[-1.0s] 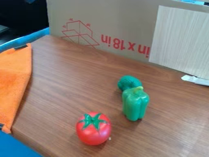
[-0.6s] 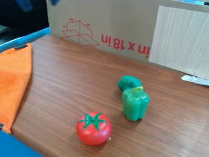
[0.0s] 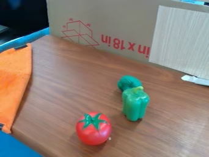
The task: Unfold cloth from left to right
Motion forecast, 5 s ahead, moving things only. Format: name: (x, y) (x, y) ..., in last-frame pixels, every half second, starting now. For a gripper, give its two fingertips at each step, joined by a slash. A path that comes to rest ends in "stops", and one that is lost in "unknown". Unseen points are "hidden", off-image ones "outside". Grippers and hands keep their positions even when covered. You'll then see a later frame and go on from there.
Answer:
robot gripper: (15, 9)/(41, 1) outside outside outside outside outside outside outside outside outside (0, 48)/(7, 49)

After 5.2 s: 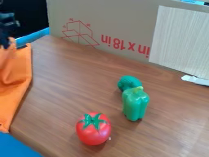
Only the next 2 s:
orange cloth: (11, 80) (15, 77) (21, 76) (32, 77) (45, 80)
robot gripper: (0, 48)/(7, 49) (30, 45)/(37, 46) (55, 48)/(62, 48) (77, 54)/(83, 53) (98, 60)/(103, 59)

